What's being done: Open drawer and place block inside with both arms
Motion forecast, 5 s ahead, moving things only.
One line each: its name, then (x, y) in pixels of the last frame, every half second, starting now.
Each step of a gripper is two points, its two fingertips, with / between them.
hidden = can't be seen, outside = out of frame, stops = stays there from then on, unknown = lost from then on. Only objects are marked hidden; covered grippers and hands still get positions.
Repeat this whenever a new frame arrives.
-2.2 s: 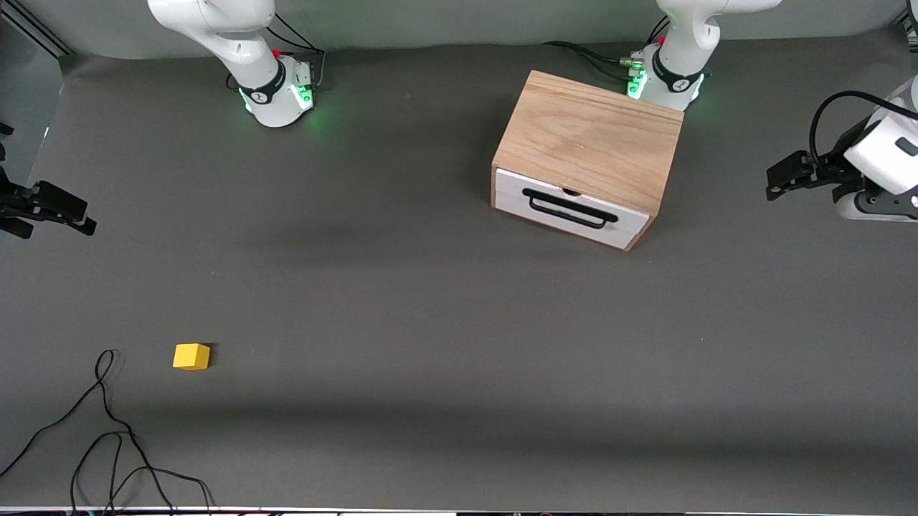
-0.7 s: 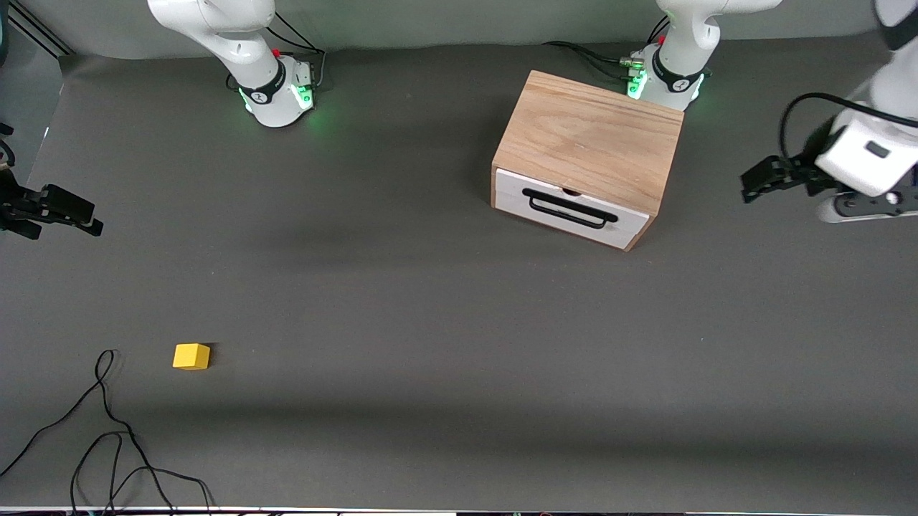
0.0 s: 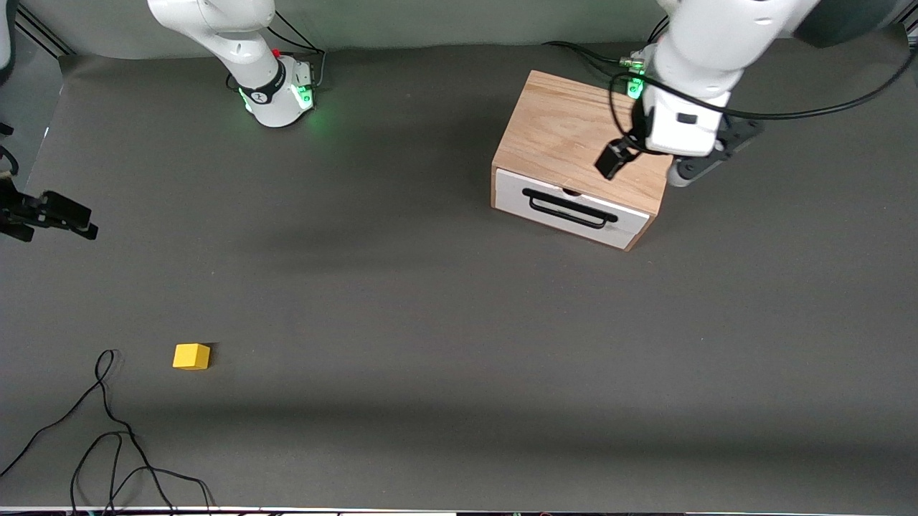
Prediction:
yellow block: (191, 355) (191, 355) (191, 355) (191, 355) (191, 355) (191, 355) (189, 357) (188, 360) (155, 355) (117, 312) (83, 267)
robot's left gripper: (609, 176)/(652, 145) (566, 176)/(596, 136) (553, 192)/(580, 152) (550, 227)/(576, 189) (551, 238)/(576, 203) (550, 240)/(574, 206) (548, 245)/(570, 211) (549, 248)/(570, 214) (548, 252)/(569, 218) (544, 260)/(565, 226) (539, 272)/(560, 237)
robot's right gripper: (35, 237)/(94, 235) (70, 300)/(123, 299) (100, 340)/(144, 343) (141, 350)/(180, 353) (158, 353)/(195, 356) (171, 352)/(206, 355) (183, 353)/(206, 355) (182, 356)/(203, 358) (147, 352)/(170, 353) (109, 310)/(134, 311) (76, 263)/(104, 263)

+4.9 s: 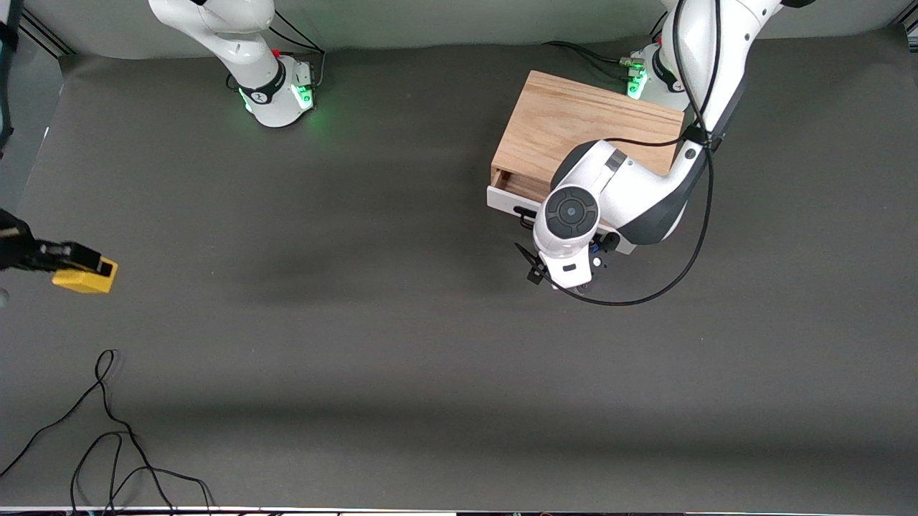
yellow block: (86, 274) (68, 233) (115, 234) (165, 247) (168, 249) (170, 249) (202, 254) (288, 267) (403, 229) (477, 197) (513, 198)
robot's left gripper: (539, 271)/(560, 236) (535, 278)/(557, 243) (533, 284)/(555, 249) (528, 294)/(550, 258) (512, 311)/(534, 276) (533, 329)/(557, 291) (653, 294)/(691, 257) (751, 242)/(805, 220) (775, 190)/(839, 188) (779, 188)/(845, 188) (787, 199)/(852, 197)
robot's right gripper: (81, 271)/(108, 271) (64, 231)/(93, 230) (108, 231)/(137, 230) (158, 244)/(187, 244) (160, 245)/(189, 245) (160, 245)/(189, 245) (188, 245)/(217, 247) (278, 260)/(307, 266) (387, 230)/(416, 234) (462, 195)/(489, 190) (499, 209)/(524, 204)

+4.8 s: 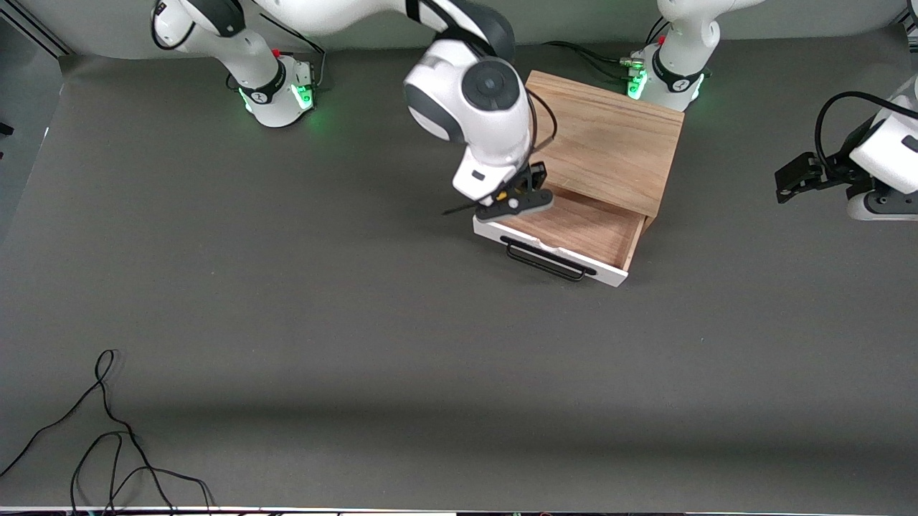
yellow block: (509, 192) (518, 207) (519, 212) stops
robot's right gripper: (495, 202)/(521, 196) (507, 215)/(531, 210) (507, 218)/(531, 218) (507, 216)/(529, 221) (505, 213)/(527, 221) (498, 209)/(533, 223) (492, 194)/(534, 210) (374, 167)/(425, 186) (102, 209)/(167, 217) (26, 242)/(90, 242) (19, 253)/(80, 250)

